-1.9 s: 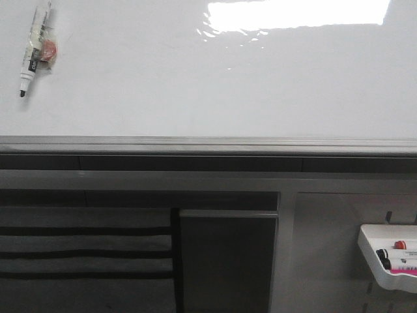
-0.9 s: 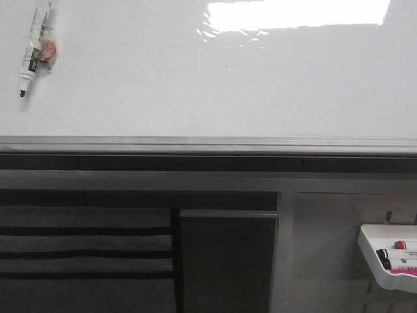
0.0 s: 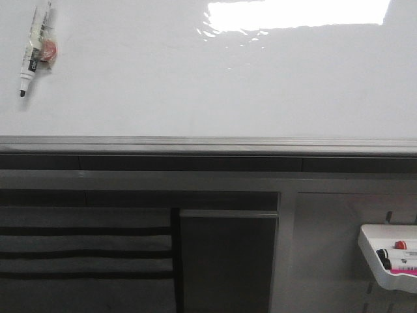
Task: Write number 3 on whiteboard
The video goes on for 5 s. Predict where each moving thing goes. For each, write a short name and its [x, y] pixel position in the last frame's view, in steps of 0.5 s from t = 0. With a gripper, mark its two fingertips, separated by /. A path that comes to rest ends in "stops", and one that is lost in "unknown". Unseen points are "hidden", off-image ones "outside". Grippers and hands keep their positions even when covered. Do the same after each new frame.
left gripper: outside outside outside outside outside outside outside outside [53, 69]/[31, 39] [51, 59]/[25, 43] [55, 68]/[29, 55]

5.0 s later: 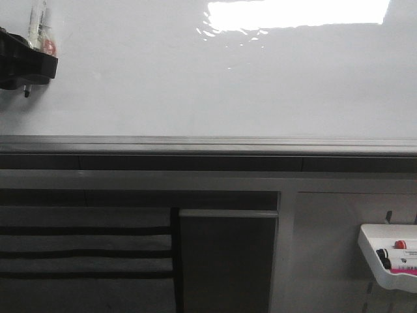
black whiteboard marker with taped red magnet: [36, 46] [48, 28] [61, 11] [78, 0] [82, 0] [81, 0] hidden hidden [284, 7] [382, 34] [344, 11]
right gripper: outside outside outside outside outside outside outside outside [409, 7]/[415, 5] [399, 26]/[408, 24] outside

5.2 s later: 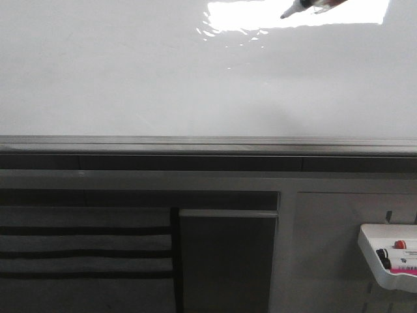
black whiteboard marker with taped red magnet: [328, 0] [290, 17] [267, 38] [264, 65] [257, 73] [263, 5] [274, 8] [249, 11] [218, 16] [205, 14] [204, 17]
left gripper: outside outside outside outside outside outside outside outside [151, 75]/[140, 23] [194, 76]/[179, 24] [194, 67]/[179, 26]
right gripper: outside outside [269, 32]/[285, 34] [266, 59]/[282, 60] [261, 70]/[276, 69] [281, 3]/[294, 1] [299, 9]/[309, 6] [275, 14]/[286, 10] [246, 17]/[257, 13] [238, 12]/[249, 8] [237, 15]/[248, 9]

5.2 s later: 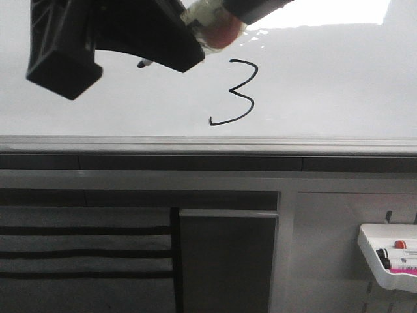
black whiteboard marker with taped red magnet: [204, 18] [205, 14] [57, 13] [29, 37] [35, 50] [32, 51] stops
left gripper: [194, 63]/[179, 27] [195, 59]/[179, 24] [62, 43]/[49, 20] [37, 67]/[42, 27] [42, 80]/[49, 44] [26, 63]/[18, 19] outside outside outside outside outside
right gripper: [237, 16]/[248, 10] [250, 29]/[255, 10] outside outside outside outside outside outside outside outside outside

